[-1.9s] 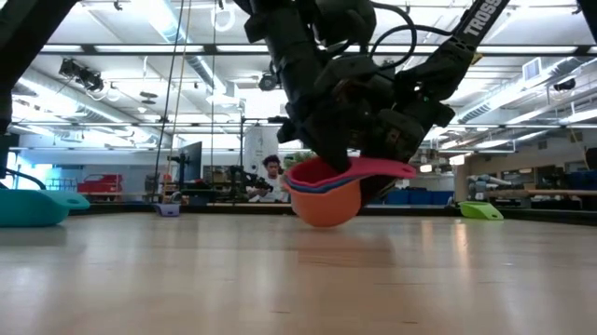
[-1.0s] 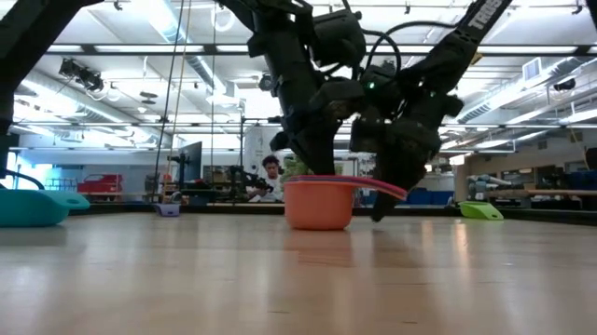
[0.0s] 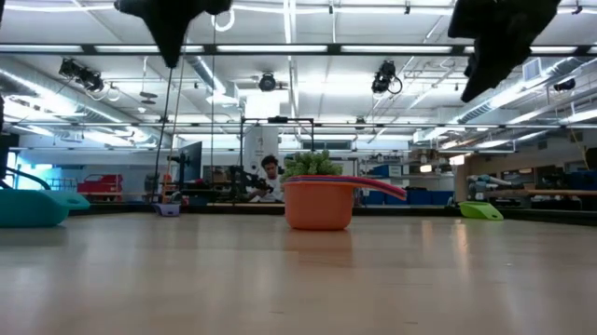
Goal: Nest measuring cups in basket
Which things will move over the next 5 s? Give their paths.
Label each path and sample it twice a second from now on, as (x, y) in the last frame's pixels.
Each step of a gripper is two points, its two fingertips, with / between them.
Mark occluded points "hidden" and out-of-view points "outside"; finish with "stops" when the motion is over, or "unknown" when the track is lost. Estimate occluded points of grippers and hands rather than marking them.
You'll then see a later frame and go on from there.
teal measuring cup: (35, 207) (35, 207) (35, 207) (35, 207) (35, 207) (35, 207) (48, 203) (37, 203) (31, 205) (41, 204) (62, 201)
robot's left gripper: (171, 68)/(171, 68) (100, 73)/(100, 73) (27, 103)/(28, 103) (5, 146)/(14, 145) (12, 160)/(18, 161) (9, 183)/(11, 188) (15, 197)/(14, 204) (8, 195)/(8, 200) (11, 193)/(12, 197) (54, 207)/(57, 209) (62, 212)/(62, 212)
robot's right gripper: (465, 100)/(465, 100) (479, 96)/(479, 96) (474, 89)/(474, 89) (475, 89)/(475, 89) (466, 84)/(466, 84) (463, 81)/(463, 81) (455, 75)/(455, 75) (445, 65)/(445, 66) (439, 62)/(439, 62) stops

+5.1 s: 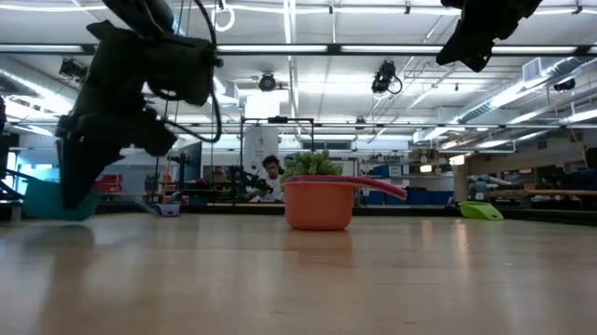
teal measuring cup: (66, 200) (202, 97) (283, 104) (319, 132) (327, 150) (328, 183) stops
robot's left gripper: (69, 207)/(70, 207) (205, 97)/(205, 97) (299, 91)/(299, 90) (330, 139)/(330, 138) (326, 150)/(326, 149) (325, 150)/(327, 149) (315, 140)/(317, 137) (298, 107)/(298, 106) (291, 40)/(291, 40) outside outside
robot's right gripper: (439, 61)/(439, 61) (455, 24)/(455, 24) outside outside outside outside outside outside outside outside outside

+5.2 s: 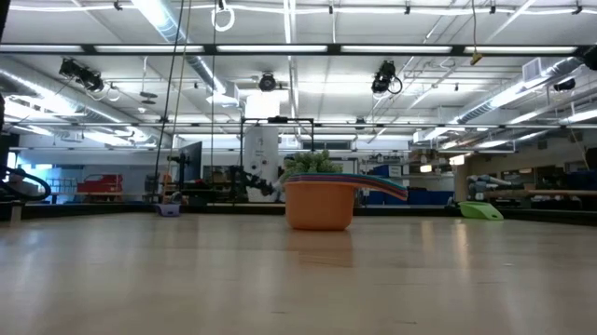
yellow measuring cup: hidden hidden hidden hidden (538, 118) (462, 76) (439, 77) (406, 83) (360, 84) (332, 85) (340, 86)
robot's left gripper: outside outside outside outside outside outside (233, 2)/outside (221, 19)/(225, 9) (218, 8)/outside (218, 6)/outside (230, 17)/(231, 11)
robot's right gripper: outside outside outside outside (502, 143)/(500, 144) (438, 100)/(437, 101) (421, 100)/(420, 100) (409, 106)/(409, 106) (376, 107)/(377, 108) (348, 105)/(350, 106) (348, 116)/(349, 117)

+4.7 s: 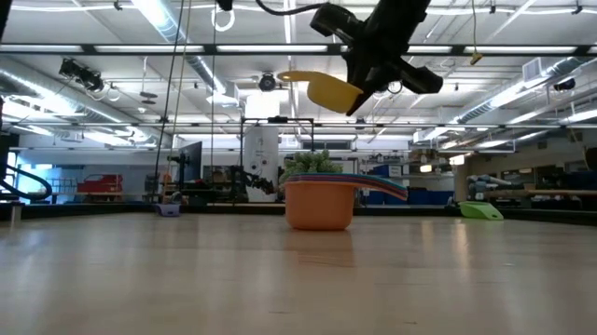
yellow measuring cup: (328, 90) (348, 83) (359, 98) (345, 112) (338, 127) (338, 137) (338, 140) (333, 156) (329, 180) stops
robot's left gripper: (227, 11)/(228, 4) (228, 16)/(229, 9) (211, 5)/outside outside outside outside outside outside outside outside (191, 58)/(191, 57)
robot's right gripper: (346, 114)/(347, 114) (351, 113)/(351, 114) (340, 115)/(338, 115) (321, 133)/(319, 132) (308, 136)/(307, 135) (306, 129)/(304, 128) (303, 140)/(301, 139) (304, 140)/(296, 136) (305, 137)/(296, 132) (311, 50)/(311, 49) (376, 45)/(376, 45)

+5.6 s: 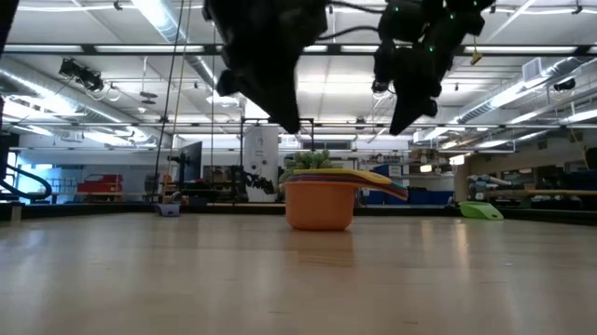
robot's left gripper: (294, 130)/(295, 130) (334, 161)/(334, 161) (331, 168)/(331, 168) (349, 190)/(349, 190) (358, 184)/(358, 184) (356, 186)/(357, 186) (353, 153)/(354, 152) (274, 72)/(274, 71) (206, 94)/(206, 94) (198, 100)/(199, 100) (202, 102)/(203, 102)
robot's right gripper: (392, 133)/(392, 133) (394, 175)/(394, 175) (379, 183)/(379, 183) (368, 201)/(368, 201) (366, 194)/(366, 194) (362, 194)/(362, 195) (369, 140)/(369, 140) (380, 82)/(380, 82) (401, 127)/(401, 127) (424, 152)/(432, 151) (447, 193)/(459, 190)

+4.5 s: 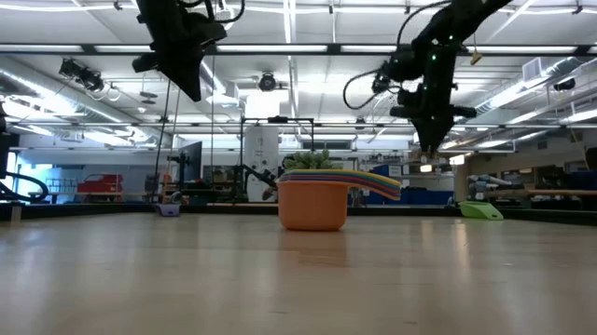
green measuring cup: (479, 210) (479, 210) (479, 210) (478, 210) (465, 202) (419, 165) (371, 113) (338, 111) (328, 135) (323, 151) (326, 159)
robot's left gripper: (198, 100)/(199, 100) (202, 102)/(203, 102) (205, 102)/(206, 101) (205, 102)/(205, 101) (205, 102)/(206, 101) (196, 106)/(197, 106) (172, 115)/(173, 115) stops
robot's right gripper: (424, 152)/(432, 151) (447, 193)/(459, 190) (457, 206)/(469, 202) (456, 217)/(464, 215) (456, 211)/(457, 210) (404, 167)/(405, 167) (348, 104)/(349, 105) (306, 113)/(307, 113) (304, 131)/(305, 132) (302, 149)/(303, 150) (305, 156)/(308, 159)

